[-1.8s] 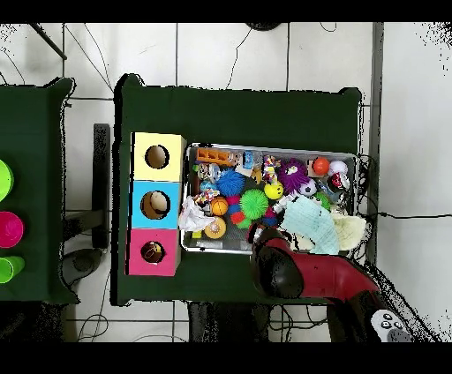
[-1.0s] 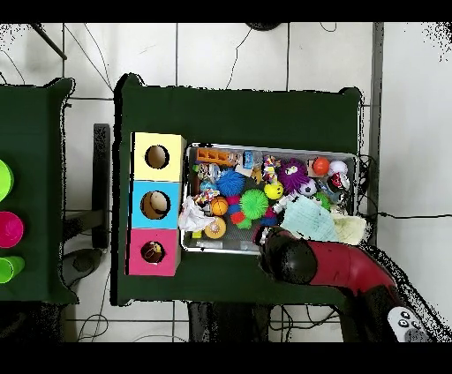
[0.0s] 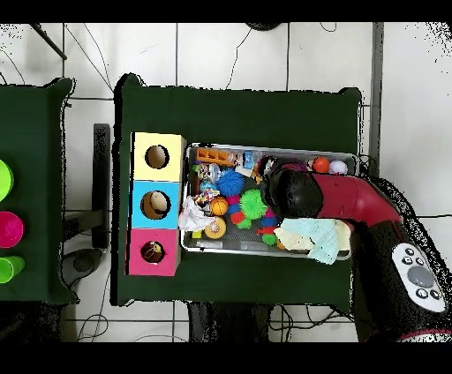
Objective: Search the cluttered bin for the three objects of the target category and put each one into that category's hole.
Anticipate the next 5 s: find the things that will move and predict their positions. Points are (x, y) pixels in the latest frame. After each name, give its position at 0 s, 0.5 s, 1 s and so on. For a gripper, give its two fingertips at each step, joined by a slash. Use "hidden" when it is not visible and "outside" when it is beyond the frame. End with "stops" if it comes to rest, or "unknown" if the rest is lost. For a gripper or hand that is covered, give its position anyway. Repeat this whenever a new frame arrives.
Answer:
clear bottle with blue label: (246, 159) (246, 159) (246, 159) (246, 159) (246, 159) (246, 159) (246, 159) (246, 159) (245, 159) (242, 158) (231, 157)
gripper: (278, 164)/(278, 164) (271, 153)/(271, 153) (262, 145)/(262, 145) (265, 153)/(265, 153) (277, 159)/(277, 159) (289, 158)/(289, 158) (288, 157)/(288, 157) (284, 161)/(284, 161) (276, 158)/(276, 158) (269, 157)/(269, 157) (259, 155)/(259, 155)

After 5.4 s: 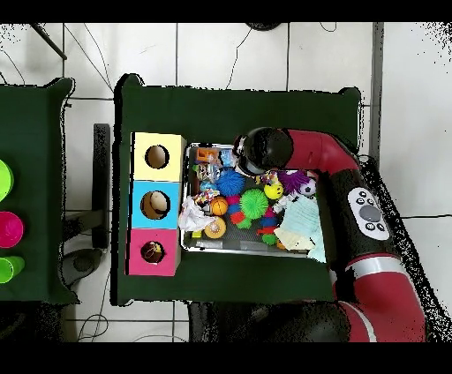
gripper: (249, 150)/(249, 150) (245, 149)/(245, 149) (245, 150)/(245, 150) (249, 155)/(249, 155) (255, 157)/(255, 157) (256, 157)/(260, 158) (252, 156)/(265, 159) (254, 156)/(267, 159) (261, 165)/(274, 168) (262, 181)/(276, 184) (265, 188)/(279, 191)

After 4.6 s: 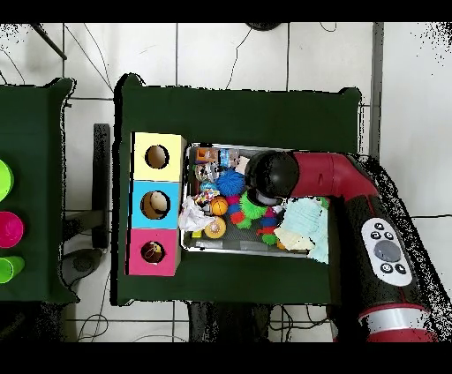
polka-dot wrapper: hidden (268, 169) hidden hidden (268, 169) (268, 169) (269, 168) (273, 169) (276, 171) stops
gripper: (262, 183)/(276, 186) (265, 185)/(279, 188) (269, 154)/(283, 157) (265, 151)/(278, 154) (261, 161)/(274, 163) (251, 168)/(264, 169) (248, 175)/(261, 176) (260, 179)/(274, 180) (271, 185)/(285, 186) (276, 186)/(289, 188) (282, 185)/(282, 185)

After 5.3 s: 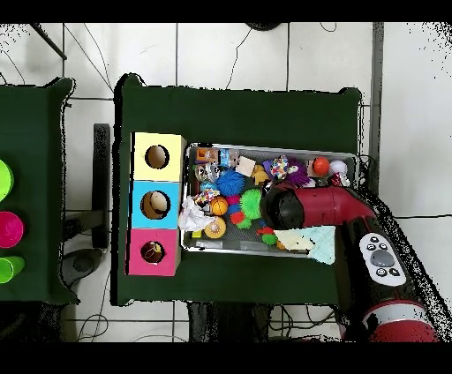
polka-dot wrapper: (280, 170) (284, 173) hidden hidden hidden (301, 225) stops
gripper: (283, 185)/(283, 185) (286, 189)/(286, 189) (290, 205)/(290, 205) (301, 214)/(301, 214) (301, 236)/(315, 241) (294, 249)/(308, 253) (288, 233)/(301, 237) (280, 201)/(293, 205) (253, 194)/(267, 196) (233, 192)/(247, 193) (251, 192)/(265, 195)

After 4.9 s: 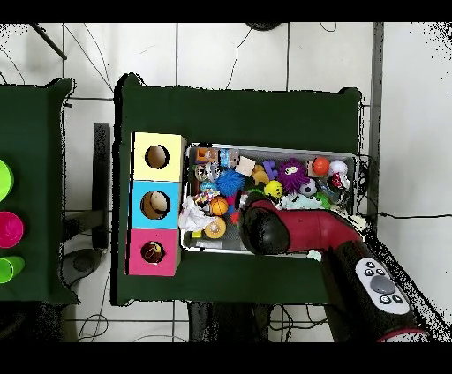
gripper: (247, 192)/(261, 194) (261, 196)/(274, 200) (260, 196)/(273, 200) (257, 197)/(269, 200) (257, 192)/(269, 195) (256, 188)/(268, 192) (254, 187)/(266, 191) (252, 181)/(264, 185) (257, 175)/(269, 179) (259, 176)/(271, 180) (261, 173)/(272, 178)

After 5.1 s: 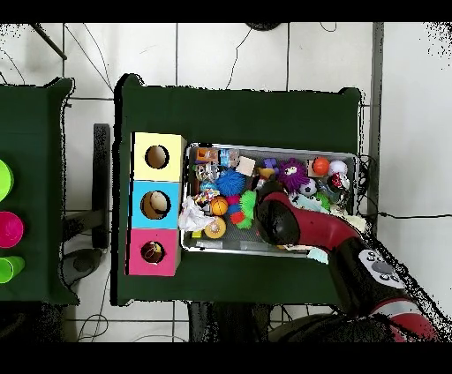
gripper: (262, 172)/(273, 176) (267, 170)/(271, 172) (269, 170)/(269, 170) (268, 174)/(268, 174) (257, 181)/(257, 181) (260, 172)/(260, 172) (261, 168)/(261, 168) (247, 160)/(247, 160) (243, 160)/(243, 160) (246, 171)/(246, 171) (236, 168)/(236, 168)

